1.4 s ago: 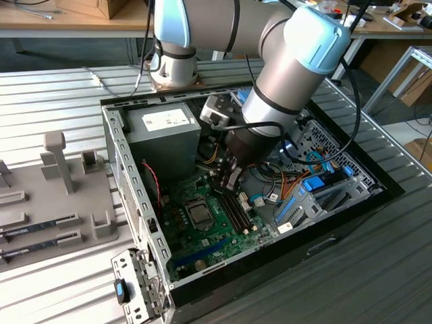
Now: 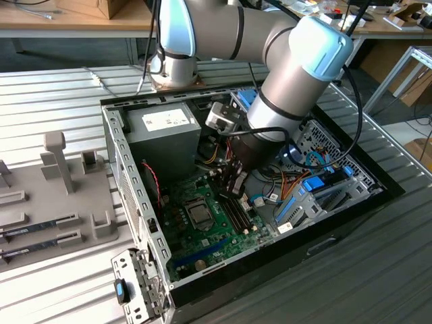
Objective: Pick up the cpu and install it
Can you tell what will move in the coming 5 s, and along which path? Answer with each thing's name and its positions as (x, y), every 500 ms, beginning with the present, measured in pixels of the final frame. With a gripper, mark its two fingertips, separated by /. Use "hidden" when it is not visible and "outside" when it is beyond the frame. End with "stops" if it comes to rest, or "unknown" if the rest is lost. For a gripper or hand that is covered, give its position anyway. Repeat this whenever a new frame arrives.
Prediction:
gripper: (221, 200)/(221, 200) (221, 202)/(220, 202) (222, 200)/(222, 201) (222, 196)/(222, 196) (219, 190)/(219, 190) (214, 187)/(214, 187) (210, 189)/(210, 189) (211, 192)/(211, 193) (212, 194)/(211, 194) (213, 195)/(213, 195) (215, 197)/(214, 198)

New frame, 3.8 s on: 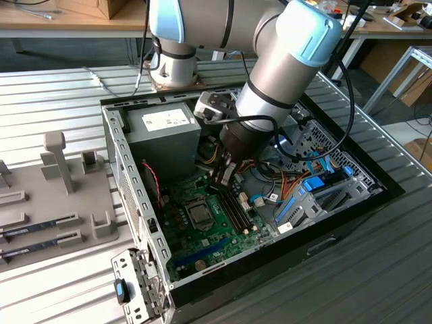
gripper: (211, 193)/(211, 193) (212, 194)/(212, 194) (214, 196)/(214, 196) (216, 200)/(216, 200) (217, 203)/(217, 204) (217, 206)/(217, 206) (218, 209)/(218, 209) (219, 211)/(219, 212) (220, 212)/(220, 213) stops

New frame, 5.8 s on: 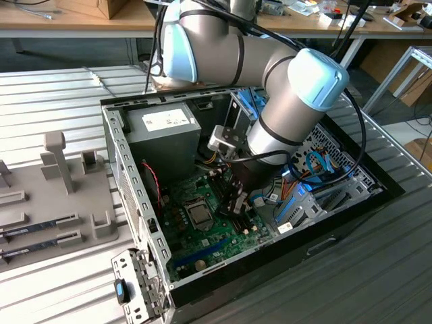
gripper: (222, 216)/(221, 217) (222, 217)/(222, 217) (225, 217)/(225, 217) (223, 218)/(223, 218) (218, 219)/(218, 220) (218, 218)/(218, 219) (217, 218)/(217, 218) stops

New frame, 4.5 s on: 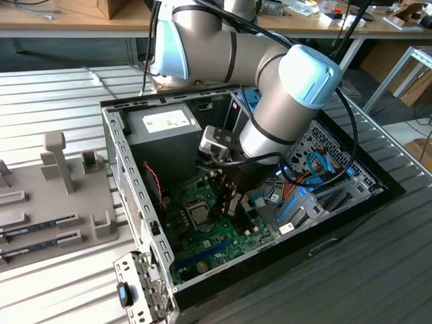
gripper: (215, 218)/(215, 218) (214, 218)/(214, 218) (210, 217)/(210, 217) (211, 213)/(211, 213) (211, 209)/(211, 209) (209, 204)/(208, 204) (206, 199)/(206, 199) (207, 192)/(207, 192) (207, 187)/(207, 187) (206, 185)/(206, 185) (206, 189)/(206, 189)

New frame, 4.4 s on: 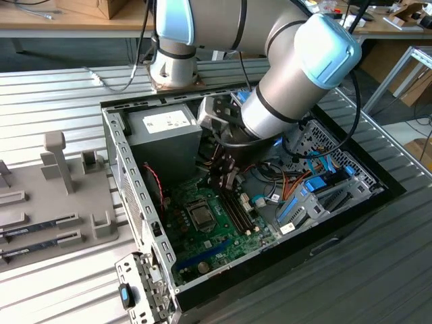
gripper: (206, 185)/(206, 185) (206, 188)/(206, 188) (206, 192)/(206, 192) (207, 193)/(207, 194) (214, 193)/(214, 193) (219, 192)/(219, 192) (220, 189)/(220, 189) (220, 188)/(220, 188) (220, 188)/(220, 188) (216, 189)/(216, 189) (215, 191)/(215, 191)

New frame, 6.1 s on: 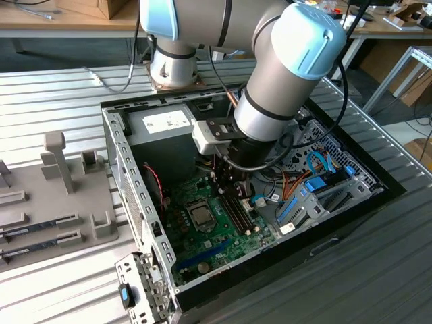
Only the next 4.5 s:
gripper: (216, 194)/(217, 195) (217, 197)/(217, 197) (217, 199)/(218, 200) (218, 203)/(218, 203) (218, 205)/(218, 205) (218, 208)/(218, 208) (221, 214)/(221, 214) (223, 217)/(223, 217) (224, 219)/(224, 220) (226, 220)/(226, 221)

